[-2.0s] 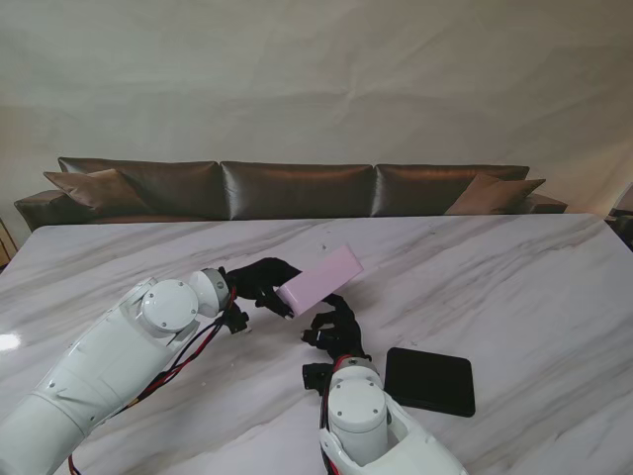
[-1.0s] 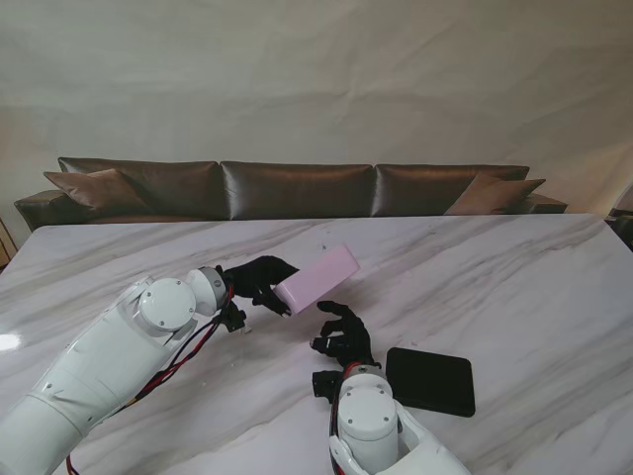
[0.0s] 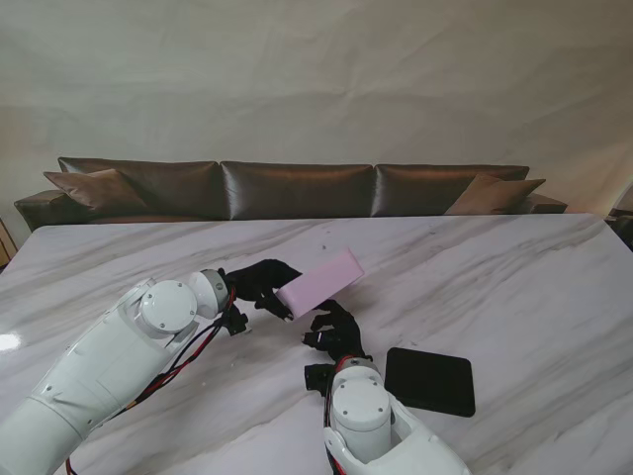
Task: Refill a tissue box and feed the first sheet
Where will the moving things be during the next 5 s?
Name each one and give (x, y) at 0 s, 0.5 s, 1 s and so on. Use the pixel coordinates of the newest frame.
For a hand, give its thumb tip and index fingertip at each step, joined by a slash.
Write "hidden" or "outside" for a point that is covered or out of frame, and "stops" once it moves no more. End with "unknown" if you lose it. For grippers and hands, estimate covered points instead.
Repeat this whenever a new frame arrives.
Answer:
pink tissue box: (320, 283) (318, 282) (318, 282) (318, 284) (317, 284) (316, 284) (314, 282) (312, 280) stops
right robot hand: (303, 338)/(314, 308) (312, 344)/(315, 321) (308, 344)/(322, 298) (302, 339)/(322, 297) (302, 342)/(315, 307) (300, 331)/(313, 312) (301, 325)/(313, 314) (304, 331)/(315, 318) (313, 336)/(320, 324) (319, 336)/(322, 327) (311, 328)/(323, 323)

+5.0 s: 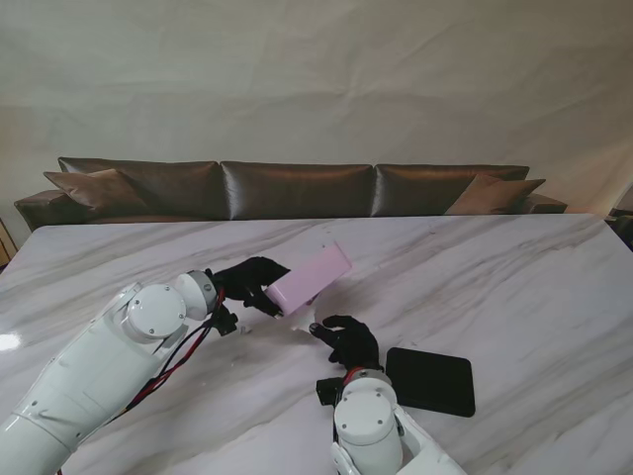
pink tissue box: (309, 278) (311, 280) (313, 282) (312, 282) (307, 283) (300, 286) (296, 294) (299, 309) stops
white tissue stack: (309, 286) (312, 288) (314, 290) (314, 290) (308, 291) (300, 293) (298, 293) (300, 301) (301, 306) stops
left robot hand: (280, 316)/(298, 277) (281, 318)/(299, 279) (282, 320)/(301, 281) (282, 320)/(301, 281) (277, 320)/(296, 282) (269, 321)/(290, 285) (263, 325)/(284, 294) (263, 335)/(285, 308) (266, 333)/(282, 319) (264, 315)/(261, 306) (265, 318)/(255, 331)
right robot hand: (311, 328)/(323, 323) (317, 331)/(328, 324) (324, 335)/(334, 326) (325, 333)/(334, 325) (329, 324)/(344, 315) (334, 308)/(356, 299) (329, 301)/(349, 294) (324, 295)/(345, 289) (324, 296)/(344, 291) (319, 289)/(340, 283) (319, 280)/(338, 274)

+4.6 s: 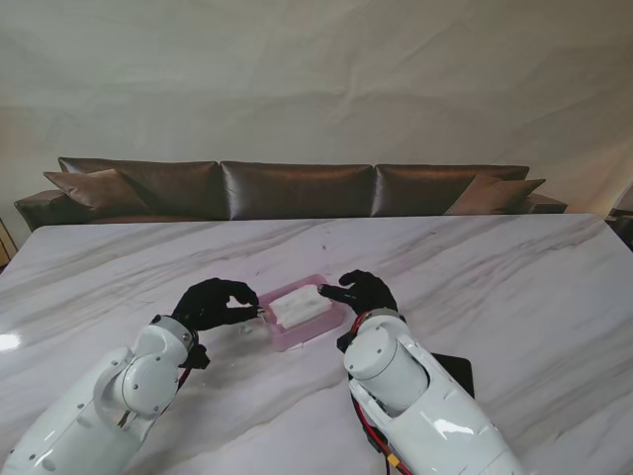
black rectangular lid: (429, 382) (429, 382) (429, 382) (429, 382) (429, 382) (429, 382) (429, 382) (419, 379) (405, 375) (386, 369) (382, 368)
left robot hand: (263, 312)/(257, 304) (265, 320)/(254, 336) (275, 302)/(265, 317) (274, 291)/(262, 306) (266, 291)/(254, 305) (271, 316)/(262, 326) (274, 329)/(266, 335) (270, 333)/(261, 338) stops
right robot hand: (318, 288)/(339, 281) (319, 279)/(337, 273) (315, 287)/(331, 283) (319, 292)/(335, 288) (329, 294)/(347, 287) (384, 317)/(407, 306) (427, 343)/(457, 329) (417, 349)/(448, 339) (397, 352)/(424, 344) (386, 354)/(406, 339) (365, 347)/(381, 331)

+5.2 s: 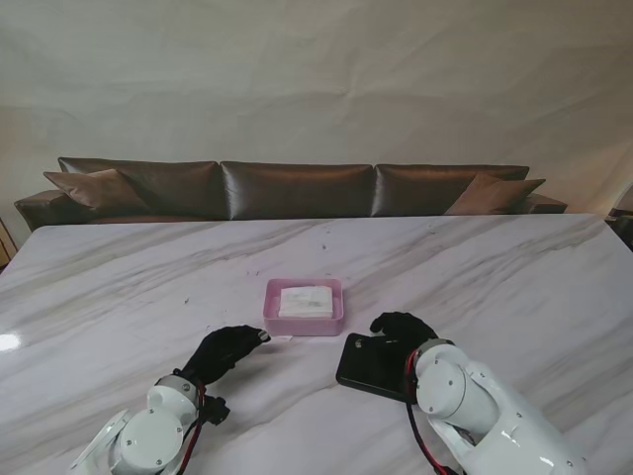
black rectangular lid: (382, 368) (375, 380) (369, 391) (369, 391) (369, 391) (351, 390) (325, 387) (306, 382) (296, 380) stops
left robot hand: (269, 335)/(259, 342) (268, 336)/(259, 343) (267, 336)/(258, 343) (266, 335)/(266, 343) (264, 333)/(267, 343) (259, 337)/(260, 355) (258, 340)/(257, 364) (260, 337)/(257, 364) (257, 334)/(254, 363) (254, 333)/(251, 362) (251, 329)/(251, 357)
right robot hand: (356, 343)/(371, 329) (348, 352)/(361, 336) (343, 357)/(354, 340) (374, 365)/(395, 350) (379, 375)/(408, 362) (355, 379)/(387, 368) (331, 374)/(361, 364) (315, 366)/(340, 358) (305, 363)/(329, 355) (318, 358)/(341, 361) (334, 349)/(353, 369)

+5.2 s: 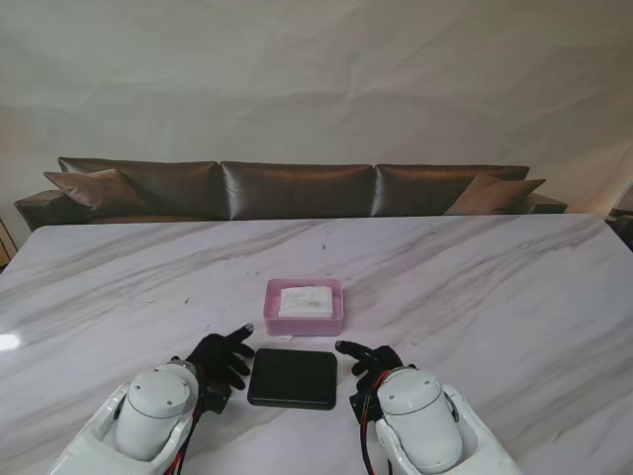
left robot hand: (251, 327)/(253, 354) (255, 324)/(257, 353) (258, 320)/(260, 349) (255, 320)/(257, 348) (253, 319)/(254, 347) (255, 320)/(256, 349) (256, 320)/(257, 349) (258, 319)/(259, 349) stops
right robot hand: (336, 344)/(352, 371) (330, 337)/(345, 365) (326, 335)/(341, 362) (327, 330)/(344, 356) (327, 326)/(346, 350) (324, 326)/(341, 351) (322, 326)/(338, 351) (322, 326)/(338, 352) (322, 328)/(338, 353) (321, 328)/(336, 354) (317, 327)/(334, 352)

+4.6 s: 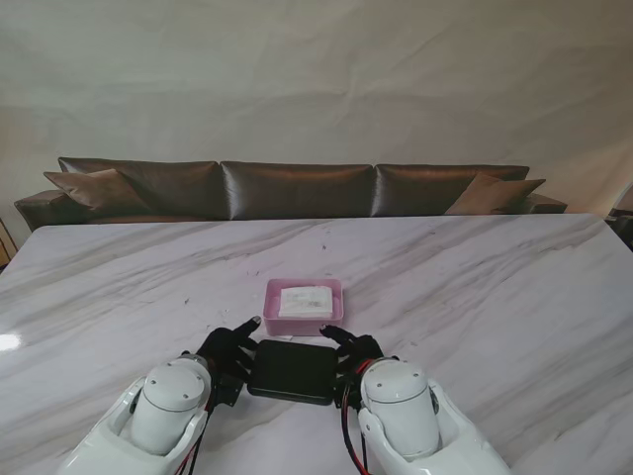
black rectangular lid: (293, 372) (290, 370) (289, 365) (288, 360) (290, 350) (292, 338) (293, 329) (295, 319) (297, 307) (299, 298) (301, 294)
left robot hand: (259, 319)/(258, 347) (257, 314)/(256, 342) (256, 306)/(256, 335) (256, 301)/(256, 329) (260, 289)/(259, 317) (262, 276)/(261, 304) (264, 267)/(263, 295) (267, 258)/(266, 286) (272, 247)/(270, 274) (275, 241)/(272, 269) (277, 242)/(273, 269)
right robot hand: (320, 329)/(336, 354) (316, 327)/(334, 352) (313, 324)/(332, 349) (312, 320)/(332, 345) (313, 312)/(334, 337) (313, 302)/(335, 327) (312, 293)/(335, 318) (312, 284)/(335, 308) (314, 270)/(334, 294) (315, 259)/(334, 283) (319, 252)/(336, 277)

